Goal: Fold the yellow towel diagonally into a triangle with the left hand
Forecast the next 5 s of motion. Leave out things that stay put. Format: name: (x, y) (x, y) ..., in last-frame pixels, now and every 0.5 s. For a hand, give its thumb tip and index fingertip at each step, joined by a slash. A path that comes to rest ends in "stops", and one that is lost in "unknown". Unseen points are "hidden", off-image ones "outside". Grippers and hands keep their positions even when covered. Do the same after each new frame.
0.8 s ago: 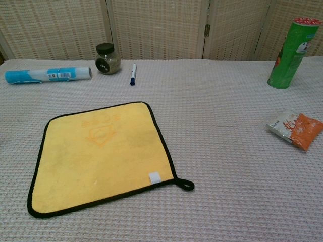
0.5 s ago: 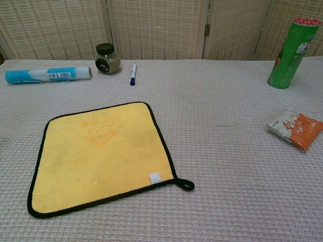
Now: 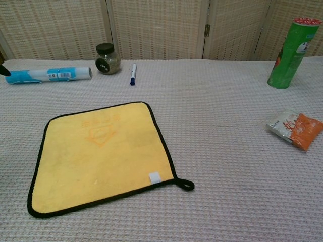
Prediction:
yellow towel with dark gray back: (100, 157) (100, 157) (100, 157) (100, 157) (100, 157) (100, 157) (100, 157) (100, 156) (99, 156) (97, 157) (93, 162)
five-fingered robot hand: (0, 93)/(10, 75) (72, 99)/(89, 89) (98, 100)/(114, 86) (118, 108)/(133, 93) (125, 109)/(139, 97) (132, 111)/(144, 101) (136, 109)/(145, 103) (135, 105)/(141, 100) (133, 102)/(137, 99) (113, 102)/(119, 100) (90, 118)/(97, 118)

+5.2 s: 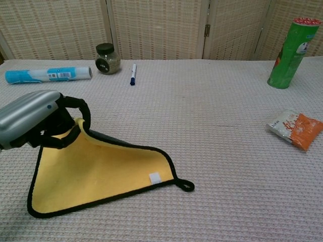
yellow towel with dark gray back: (90, 165) (87, 170) (85, 173) (83, 176) (83, 176) (83, 176) (81, 173) (78, 171) stops
five-fingered robot hand: (78, 128)/(86, 129) (63, 155)/(72, 154) (50, 175)/(66, 163) (39, 190)/(68, 159) (20, 173)/(45, 157) (28, 161)/(49, 148) (35, 148)/(44, 143) (34, 142)/(40, 140) (27, 130)/(44, 108) outside outside

